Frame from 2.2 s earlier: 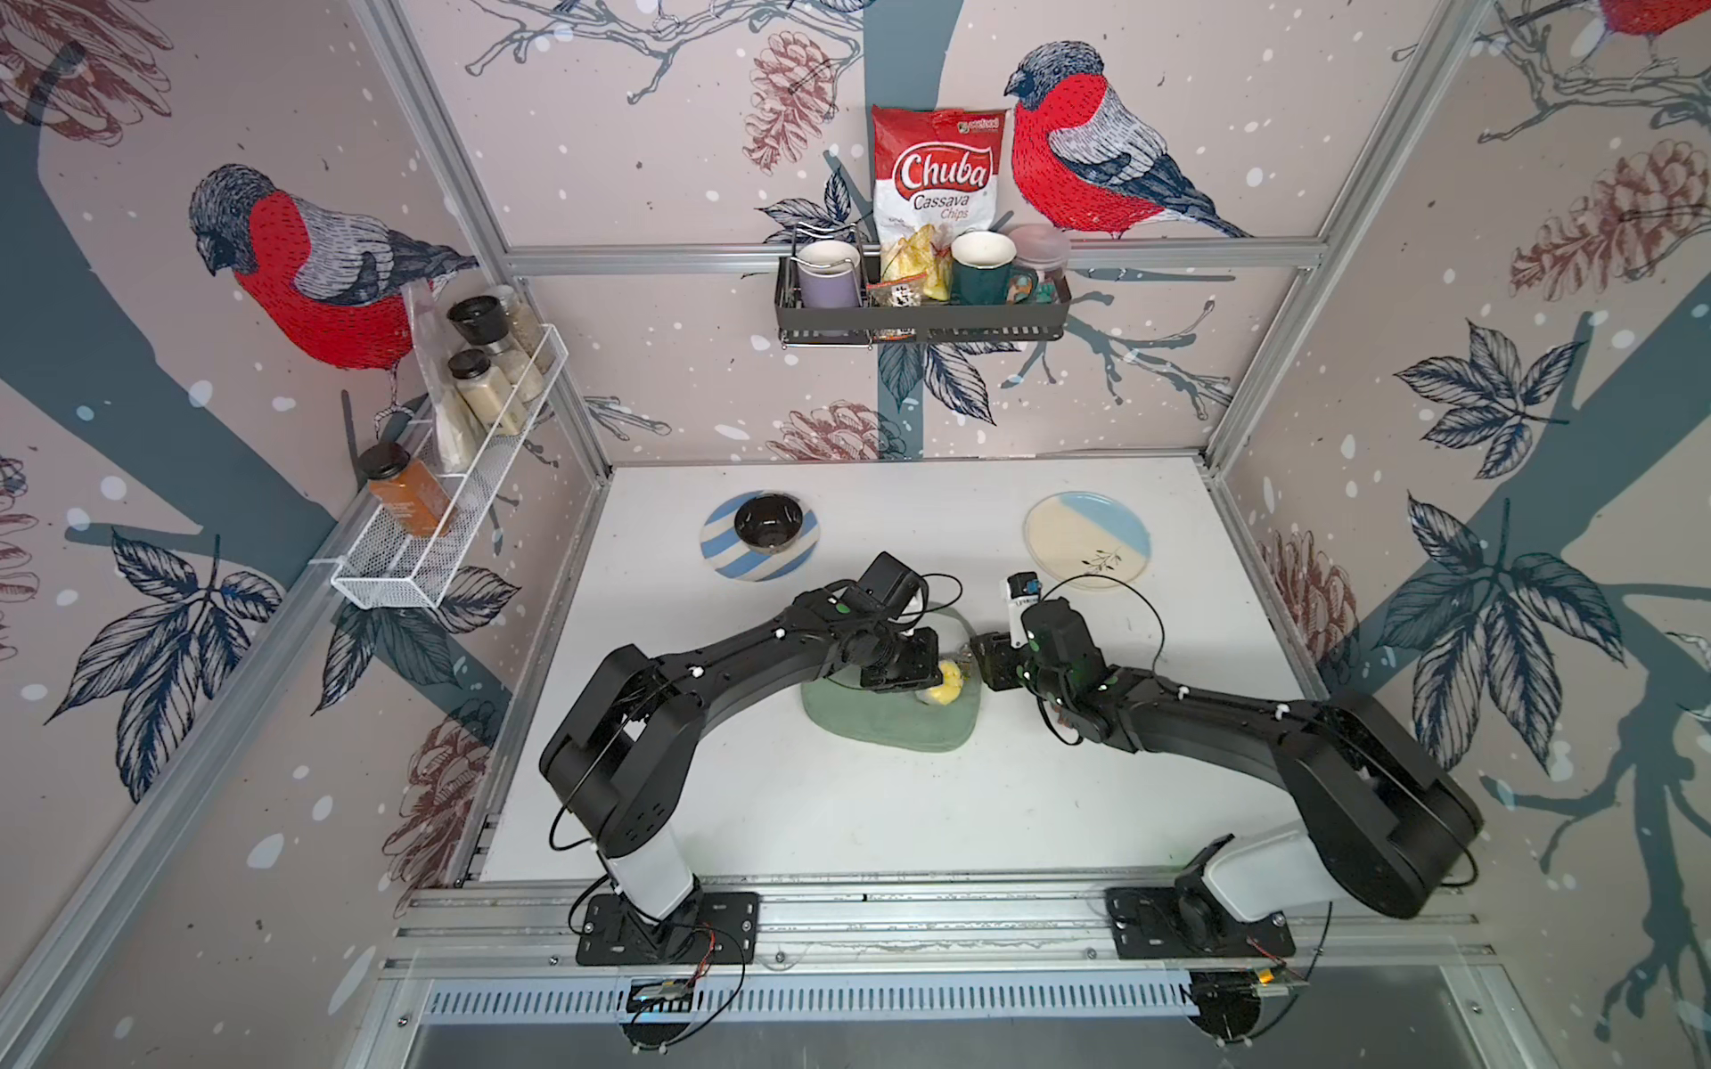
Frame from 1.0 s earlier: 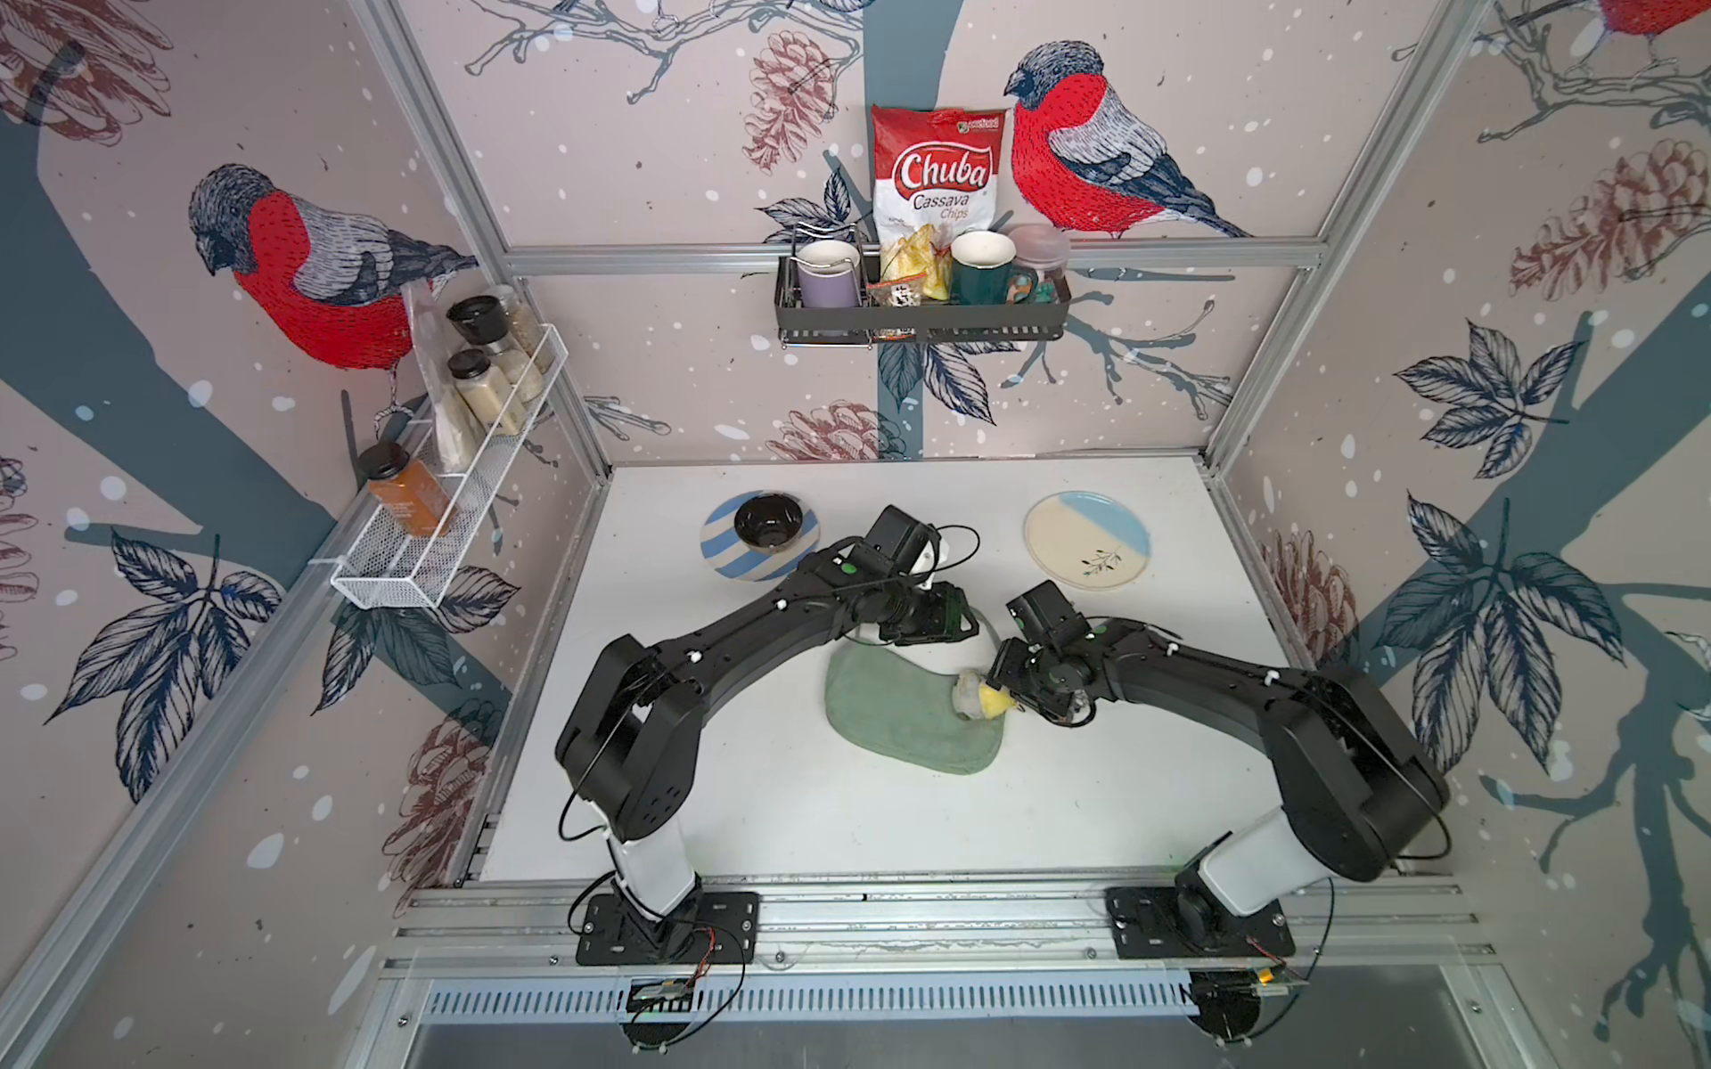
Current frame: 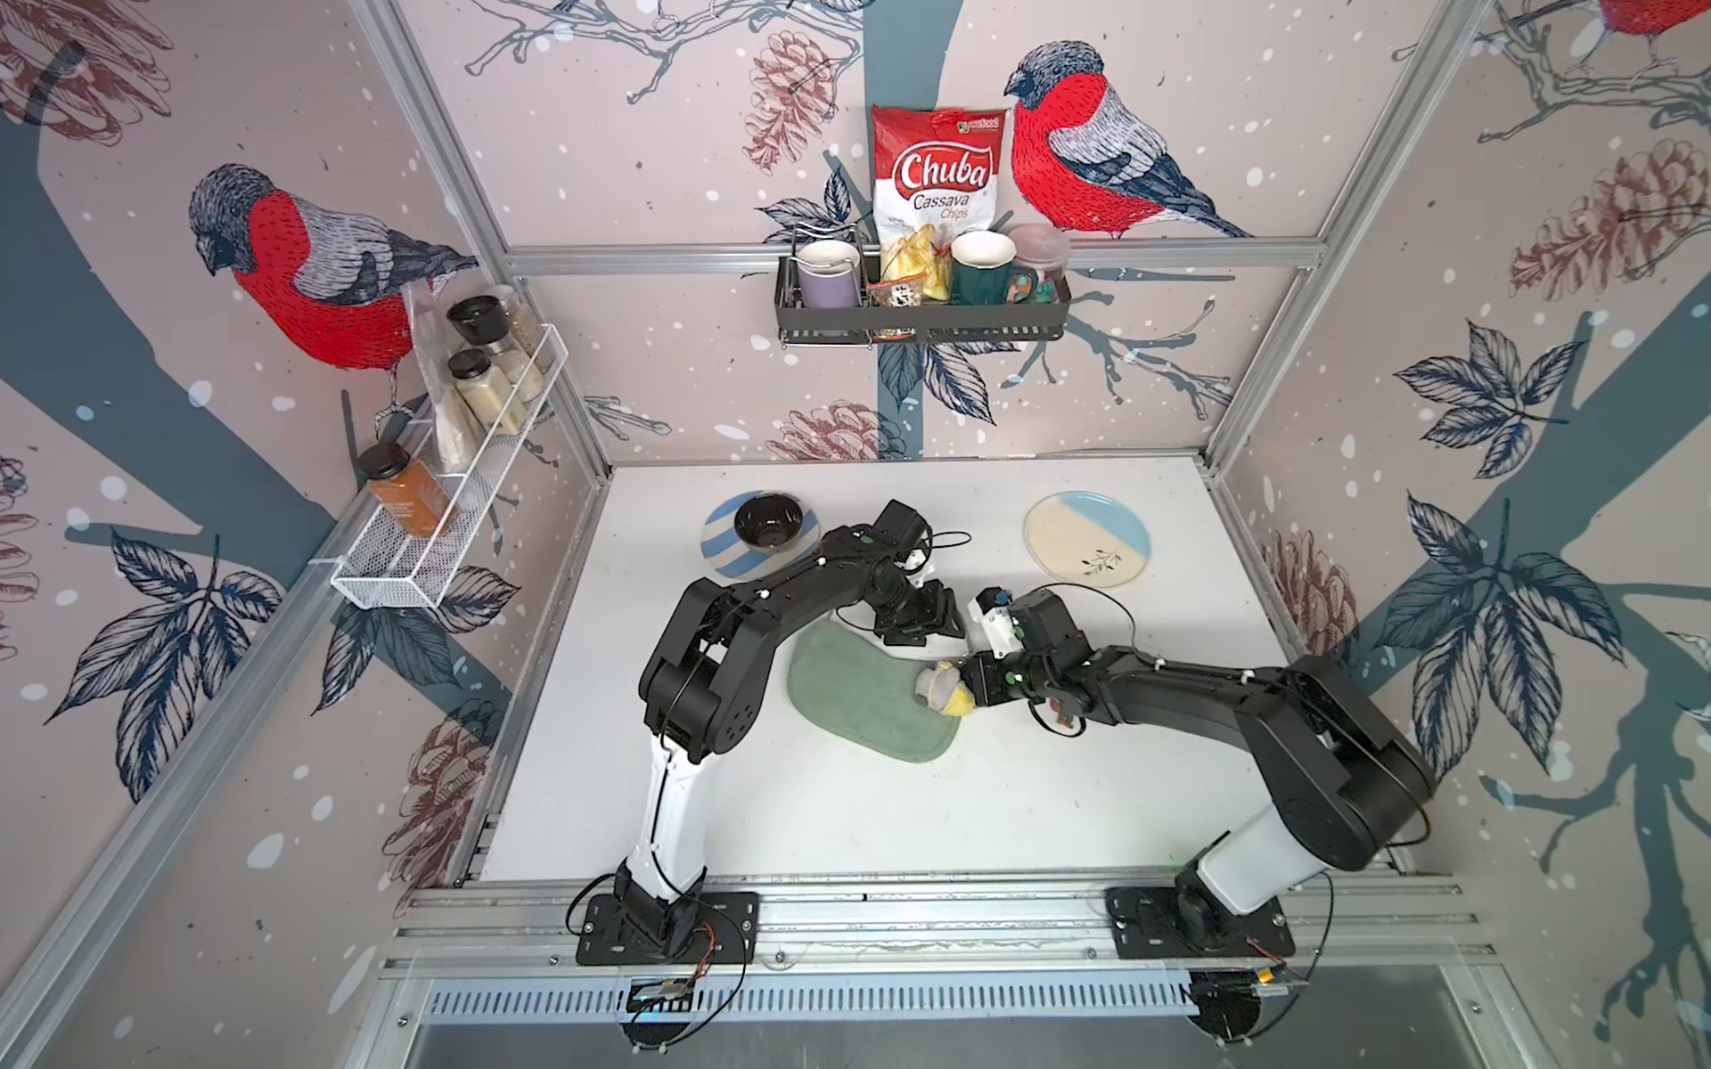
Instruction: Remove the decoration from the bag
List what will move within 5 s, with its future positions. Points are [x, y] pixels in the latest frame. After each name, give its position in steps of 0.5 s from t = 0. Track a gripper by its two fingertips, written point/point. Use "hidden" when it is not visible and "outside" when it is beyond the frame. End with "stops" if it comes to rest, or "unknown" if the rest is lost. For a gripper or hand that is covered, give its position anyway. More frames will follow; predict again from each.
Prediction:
green fabric bag: [874, 687] [861, 675] [847, 663] [839, 665] [837, 665] [836, 667] [834, 668] [830, 670] stops
yellow and grey plush charm: [946, 690] [930, 696] [914, 703] [906, 714] [901, 719] [900, 720] [899, 721] [900, 726] [905, 725] [896, 731] [914, 719]
robot's left gripper: [927, 642]/[963, 634] [925, 625]/[953, 607] [927, 601]/[939, 591] [894, 626]/[910, 617] [892, 631]/[908, 623] [892, 649]/[905, 643] [892, 642]/[903, 638] [901, 649]/[902, 649] [880, 647]/[896, 639] [895, 653]/[901, 650] [898, 653]/[899, 653]
robot's right gripper: [958, 677]/[961, 677] [935, 649]/[938, 646] [919, 633]/[921, 629] [911, 644]/[913, 641] [909, 652]/[909, 650] [907, 654]/[908, 652] [906, 659]/[907, 657] stops

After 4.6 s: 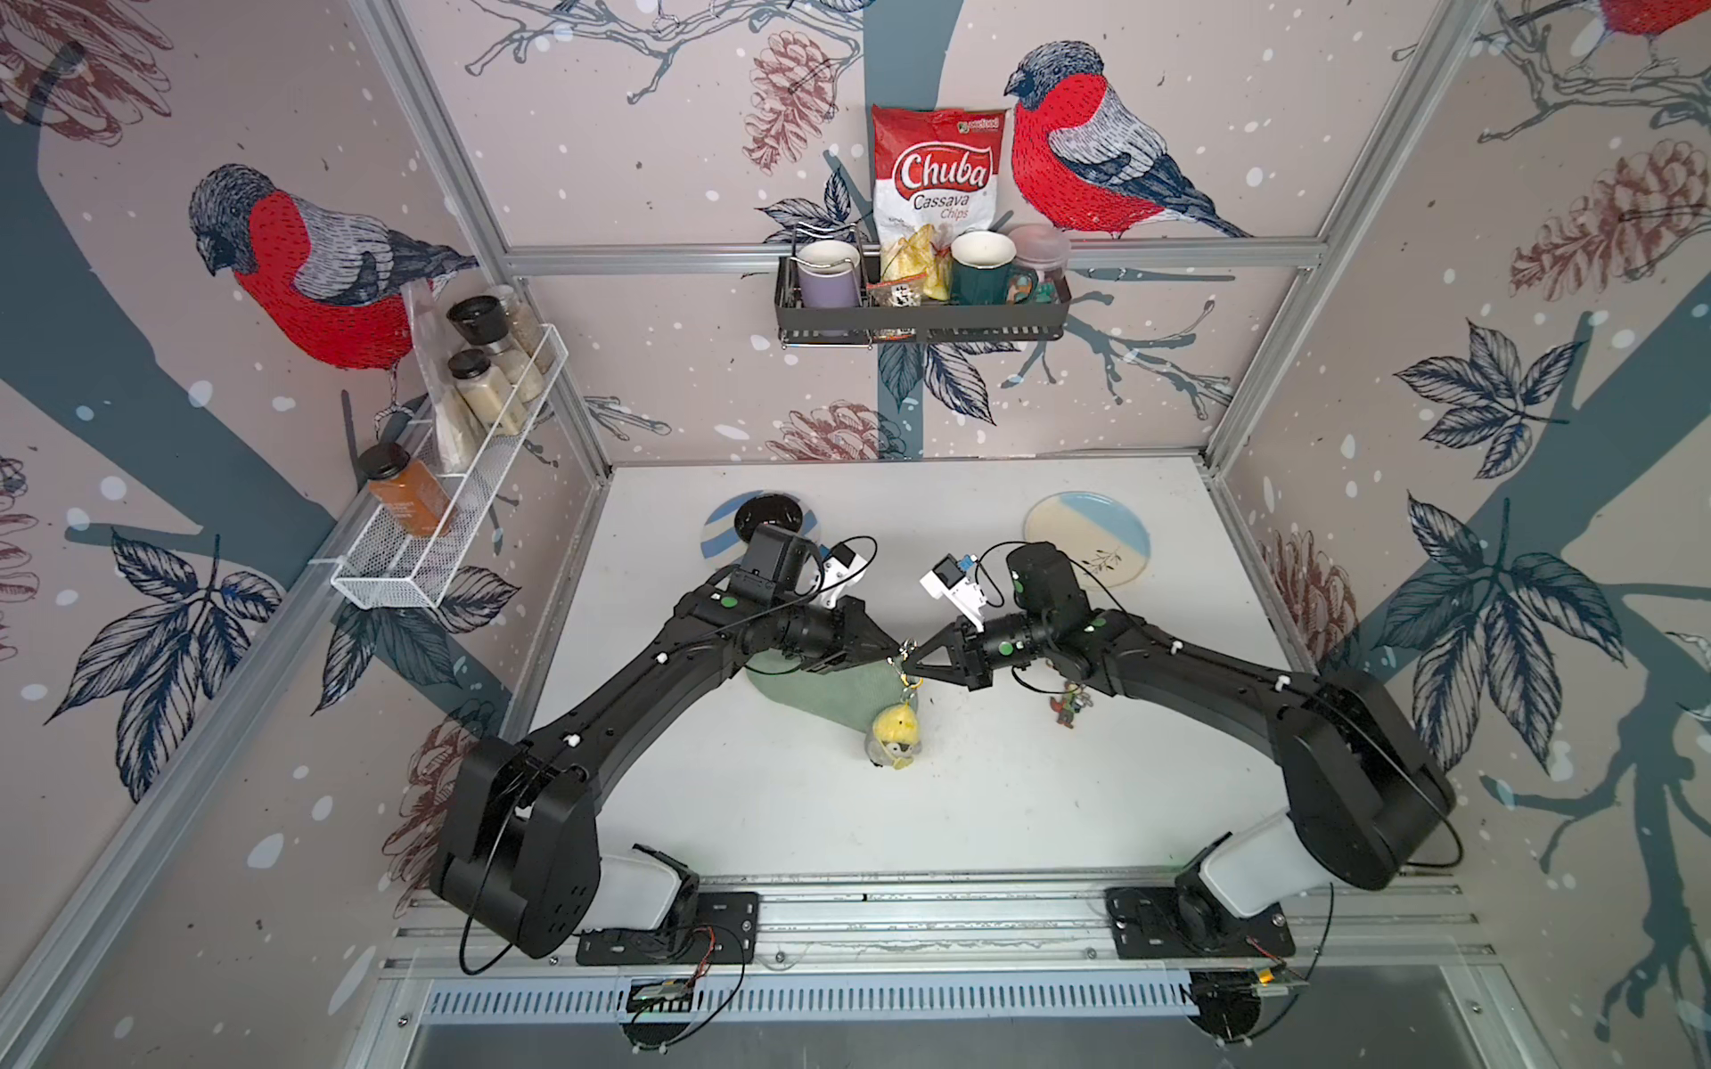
green fabric bag: [831, 673] [821, 680] [816, 685] [822, 688] [831, 690] [836, 693] [843, 698] [861, 712] [879, 726] [890, 737] [890, 740]
yellow and grey plush charm: [893, 732] [920, 716] [931, 706] [931, 706] [943, 705] [950, 702] [956, 698] [964, 686] [971, 675] stops
robot's left gripper: [896, 652]/[898, 651] [898, 651]/[899, 650] [900, 643]/[901, 642] [905, 642]/[905, 641] [926, 640]/[927, 639] [929, 645]/[930, 644] [931, 648]/[932, 647] [942, 627]/[942, 626] [947, 613]/[947, 612] [952, 621]/[952, 620] [955, 626]/[955, 625]
robot's right gripper: [903, 668]/[904, 667] [904, 673]/[910, 663] [916, 664]/[936, 648] [922, 672]/[940, 659] [931, 677]/[949, 668] [936, 660]/[949, 656] [933, 665]/[949, 661] [945, 642]/[972, 635] [964, 644]/[987, 639] [970, 637]/[994, 626] [961, 649]/[975, 642]

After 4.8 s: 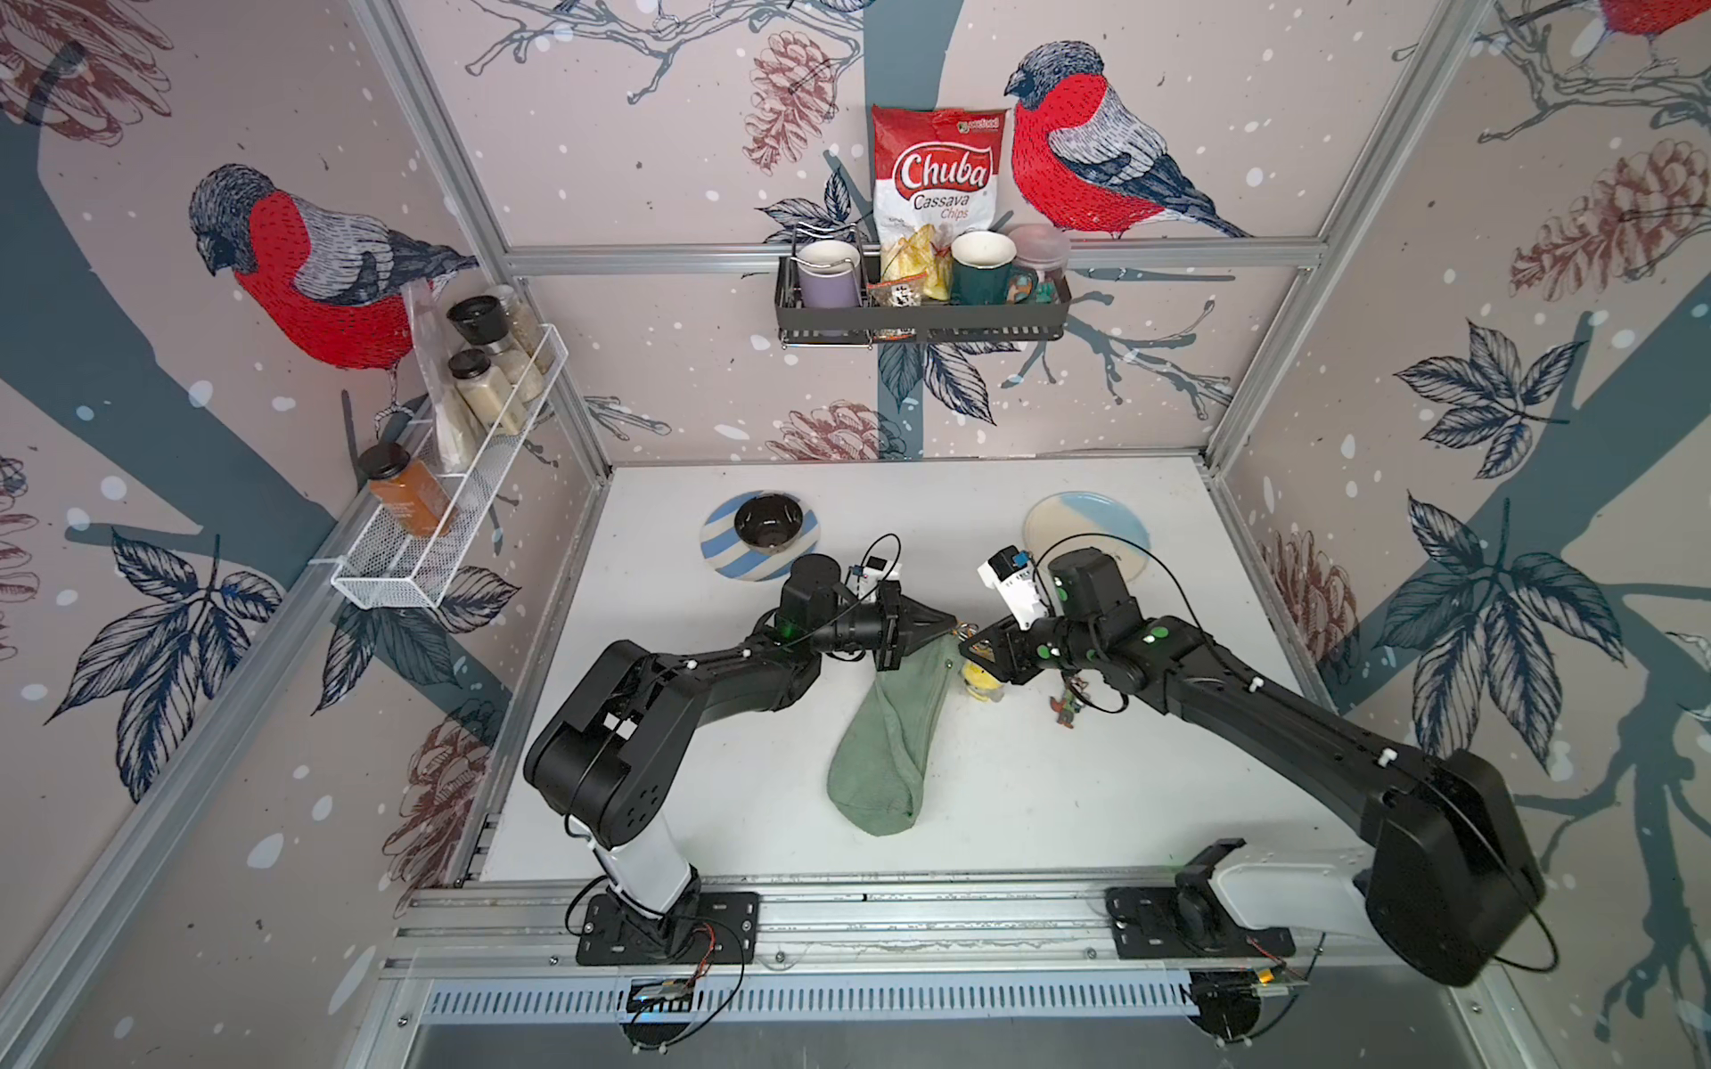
yellow and grey plush charm: [981, 673] [979, 675] [978, 677] [976, 679] [981, 690] [985, 702] [986, 708] [991, 707] [1022, 722] stops
robot's left gripper: [955, 623]/[955, 622] [955, 626]/[955, 625] [953, 625]/[953, 624] [952, 629]/[956, 615] [940, 615]/[958, 592] [988, 633]/[992, 622] [968, 597]/[968, 595] [925, 634]/[947, 624] [903, 691]/[938, 686] [885, 650]/[887, 649] [867, 641]/[900, 632]
robot's right gripper: [962, 649]/[979, 639] [961, 646]/[975, 640] [962, 640]/[966, 639] [964, 636]/[967, 635] [962, 648]/[965, 646] [965, 661]/[968, 659] [977, 676]/[981, 676] [1006, 689]/[1011, 690] [1026, 702]/[1030, 702] [1025, 692]/[1029, 692] [995, 669]/[999, 669]

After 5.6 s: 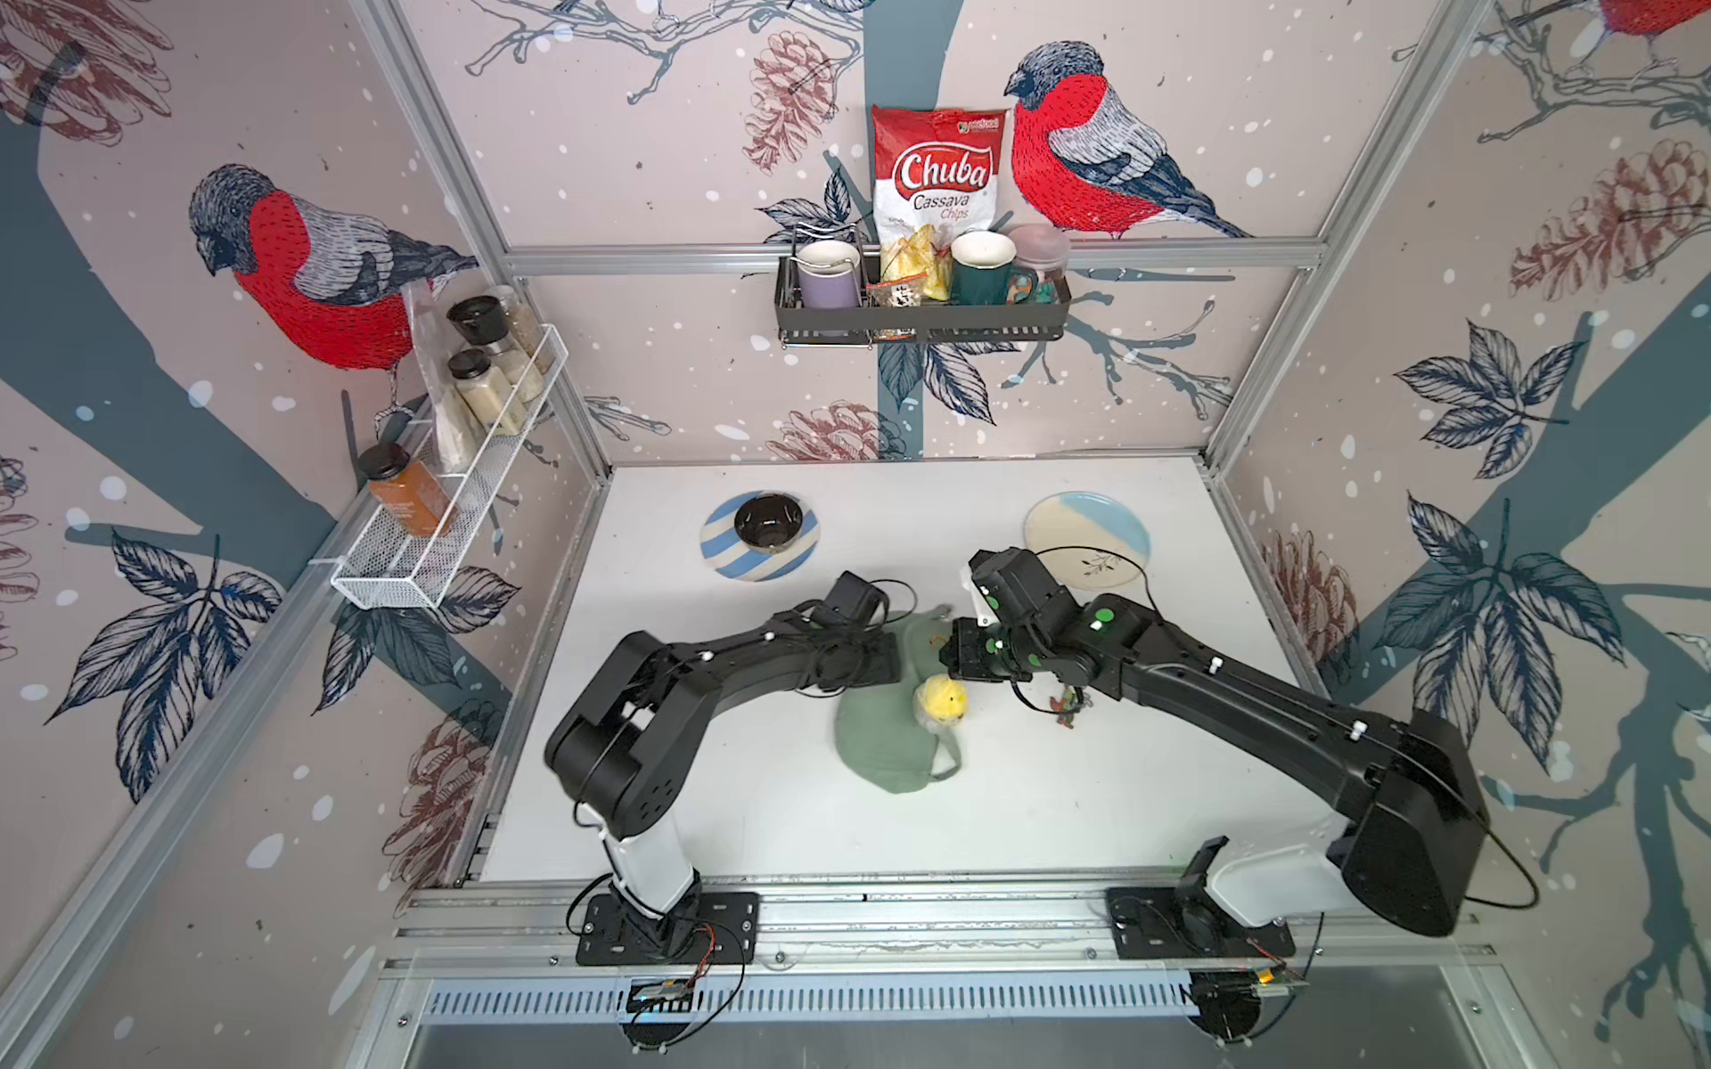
green fabric bag: [896, 708] [973, 706] [977, 700] stops
yellow and grey plush charm: [941, 700] [905, 691] [887, 682] [905, 664] [902, 664] [885, 679] [884, 679] [876, 676] [866, 670] [890, 692] [919, 677]
robot's left gripper: [857, 673]/[899, 666] [829, 607]/[872, 597] [775, 627]/[823, 617] [779, 632]/[827, 621] [830, 653]/[873, 643] [848, 657]/[883, 643] [842, 661]/[882, 654] [852, 687]/[896, 688] [835, 666]/[839, 666] [807, 702]/[812, 701] [832, 625]/[868, 615]
robot's right gripper: [943, 655]/[947, 655] [904, 650]/[908, 650] [875, 651]/[899, 655] [889, 635]/[938, 636] [857, 654]/[903, 679] [868, 659]/[917, 682] [858, 634]/[902, 661] [856, 632]/[897, 661] [864, 626]/[904, 654] [878, 638]/[924, 661] [884, 676]/[919, 638]

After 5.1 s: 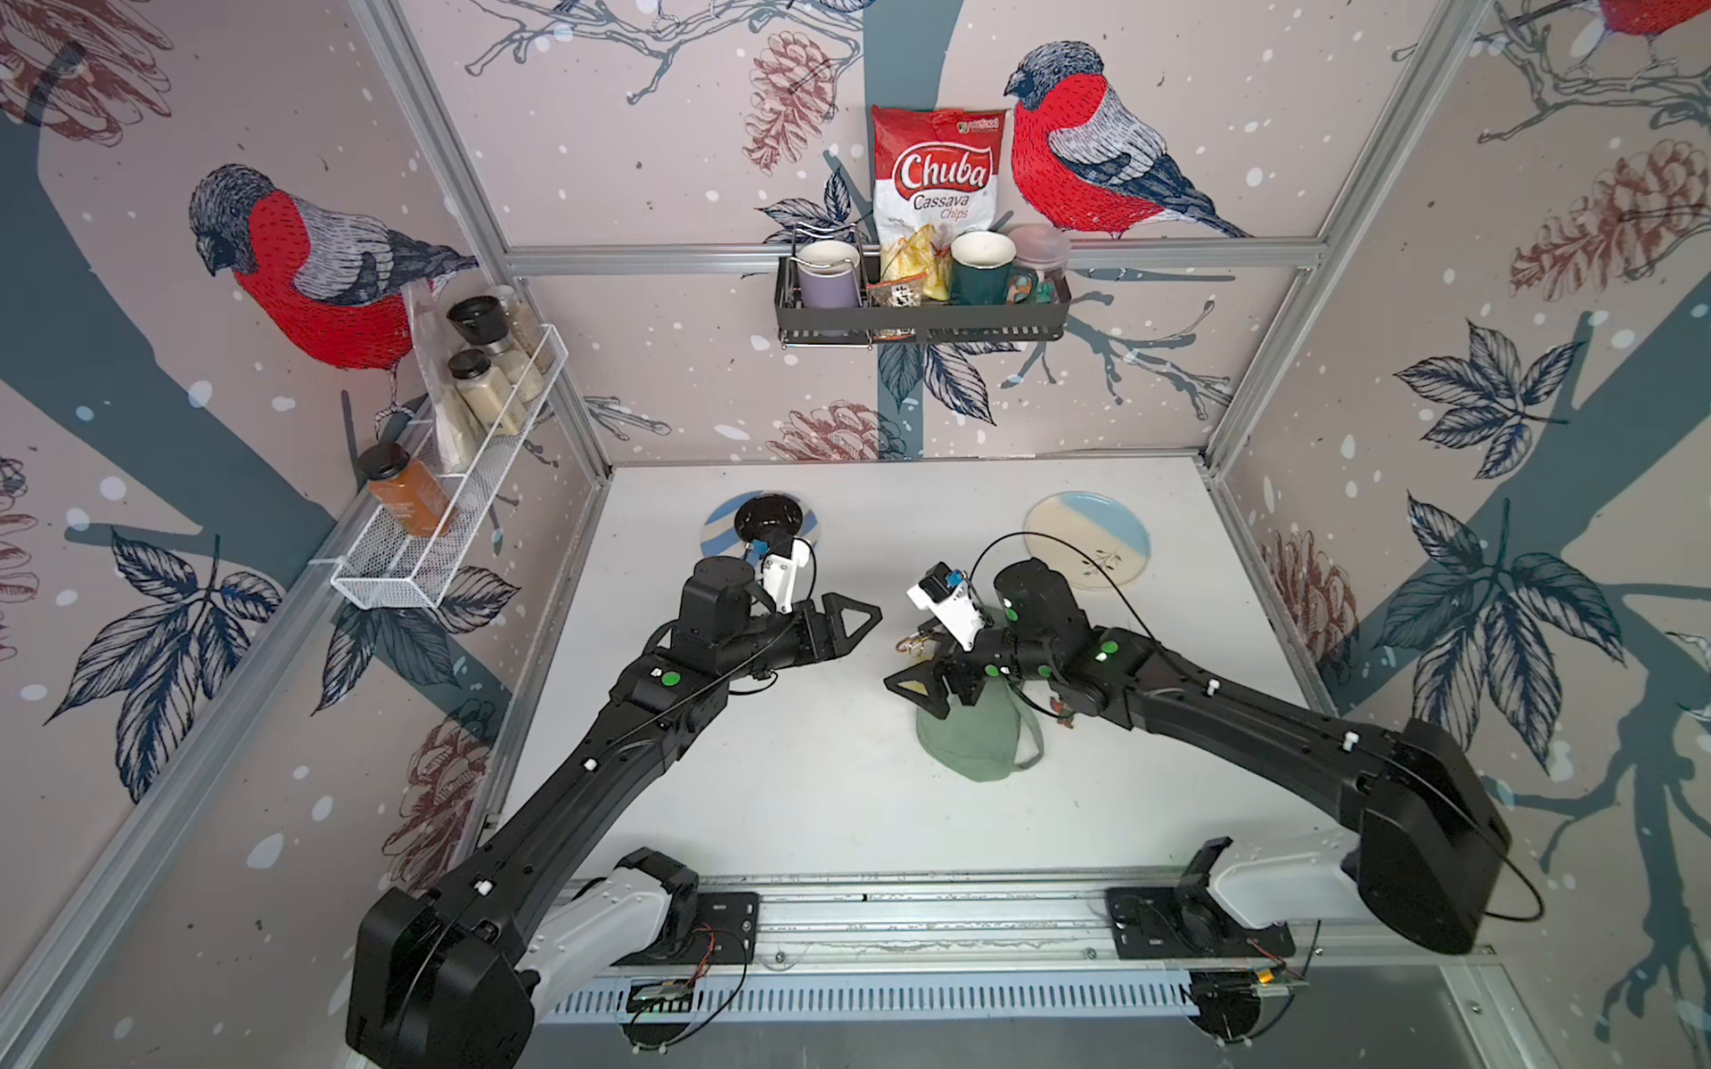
yellow and grey plush charm: [925, 673] [933, 625] [939, 648] [944, 670] [937, 680] [927, 683] [926, 683] [929, 681] [932, 679] [926, 677] [915, 675]
robot's left gripper: [844, 622]/[878, 613] [875, 633]/[903, 634] [885, 624]/[907, 635] [911, 643]/[922, 653] [908, 644]/[923, 660] [914, 650]/[928, 664] [896, 634]/[922, 665] [921, 634]/[936, 649] [915, 647]/[930, 663] [915, 635]/[937, 659] [918, 642]/[922, 646]
robot's right gripper: [888, 682]/[919, 633] [904, 663]/[922, 590] [928, 698]/[924, 613] [928, 716]/[918, 628] [926, 722]/[916, 635] [915, 721]/[908, 636] stops

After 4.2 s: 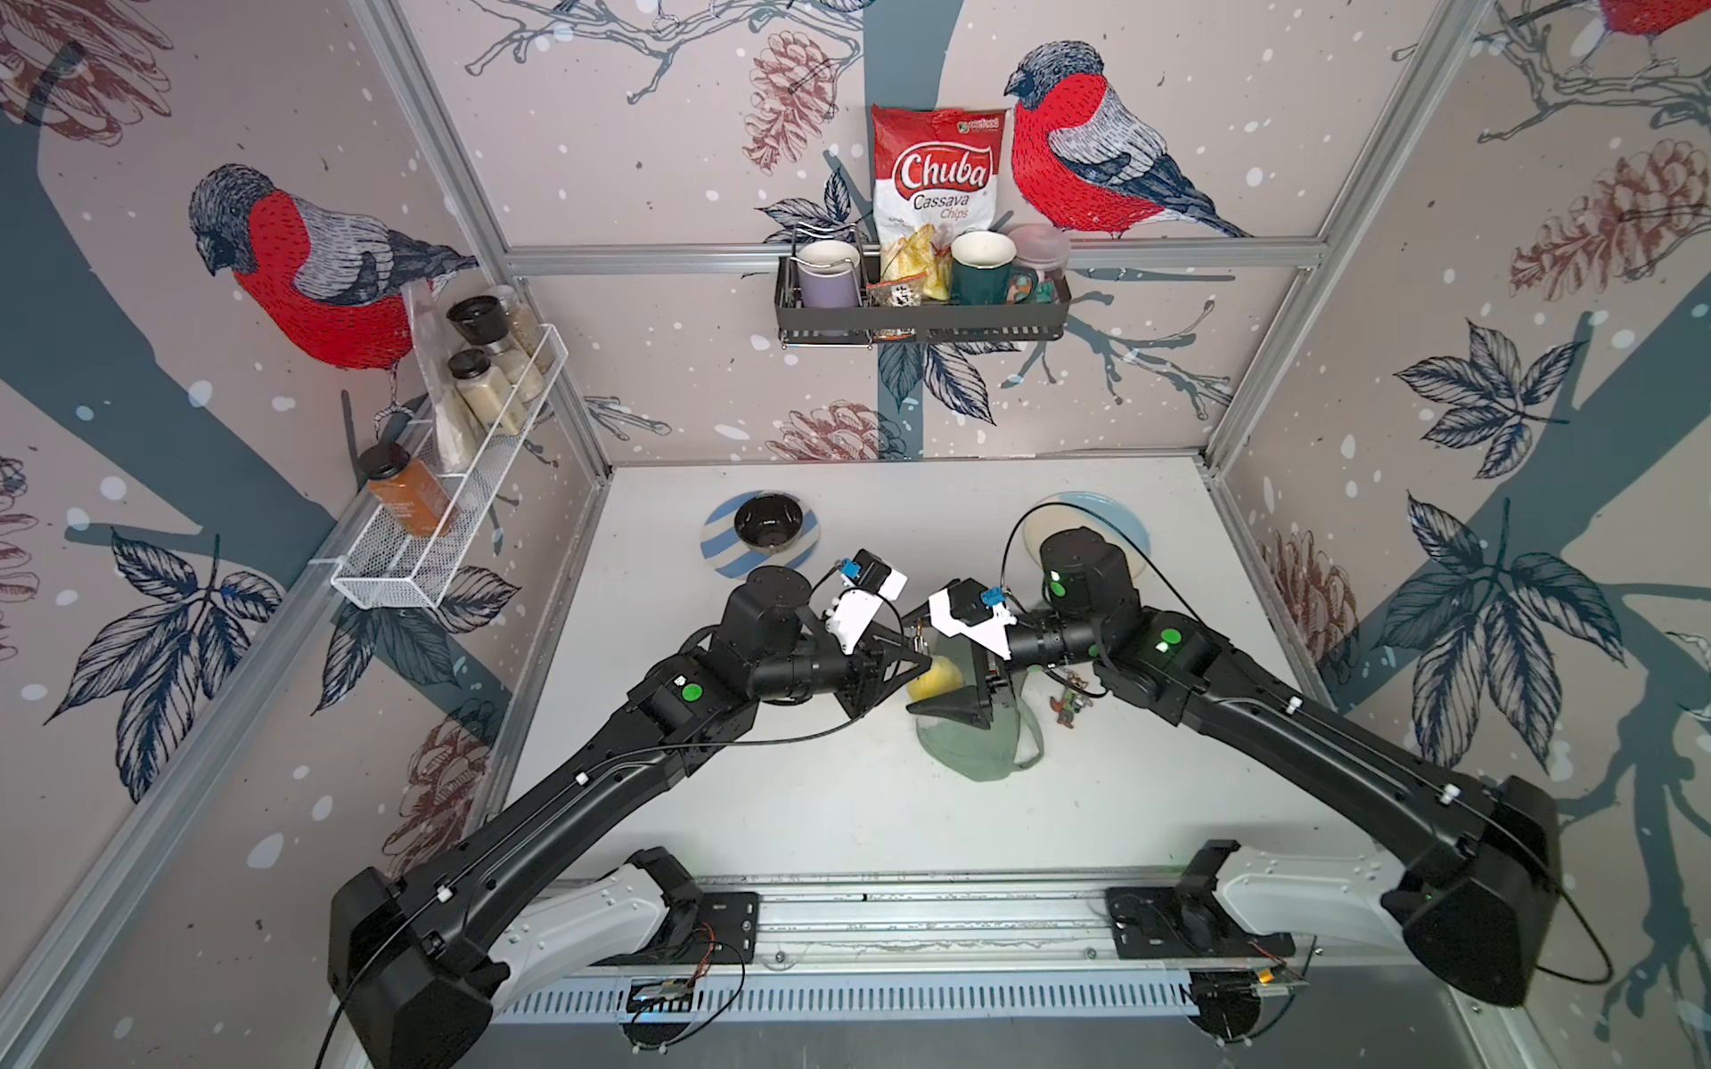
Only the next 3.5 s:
yellow and grey plush charm: [933, 679] [922, 676] [911, 674] [901, 683] [891, 696] [882, 708] stops
robot's left gripper: [917, 649]/[929, 661] [918, 638]/[930, 650] [911, 643]/[915, 646] [903, 619]/[904, 619] [902, 619]/[903, 619] [887, 624]/[901, 630] [786, 618]/[822, 615] [651, 617]/[698, 607]
robot's right gripper: [909, 706]/[902, 625] [910, 709]/[902, 628] [897, 711]/[895, 630] [845, 661]/[893, 610] [872, 652]/[914, 630] [906, 630]/[944, 604] [980, 600]/[1030, 606] [1164, 600]/[1235, 624]

